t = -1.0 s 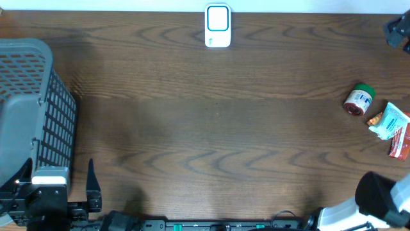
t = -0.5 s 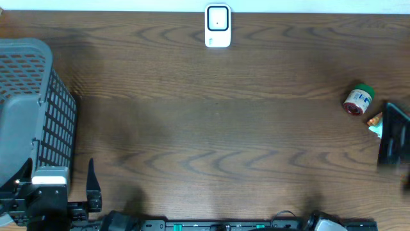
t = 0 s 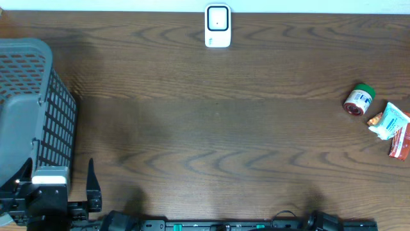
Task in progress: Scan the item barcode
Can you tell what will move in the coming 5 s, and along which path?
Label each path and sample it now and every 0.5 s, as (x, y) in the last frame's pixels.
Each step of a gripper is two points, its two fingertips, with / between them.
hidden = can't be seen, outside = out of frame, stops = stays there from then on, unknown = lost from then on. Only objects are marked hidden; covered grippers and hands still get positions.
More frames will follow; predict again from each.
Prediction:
robot's left gripper: (32, 159)/(90, 160) (32, 159)/(90, 160) (32, 159)/(90, 160) (32, 159)/(90, 160) (33, 159)/(90, 160) (33, 159)/(90, 160) (33, 159)/(90, 160) (33, 159)/(90, 160) (68, 146)/(116, 149) (109, 124)/(146, 128) (108, 130)/(143, 131)
robot's right gripper: outside outside outside outside (329, 153)/(400, 135) (292, 129)/(332, 119) (291, 132)/(326, 128) stops

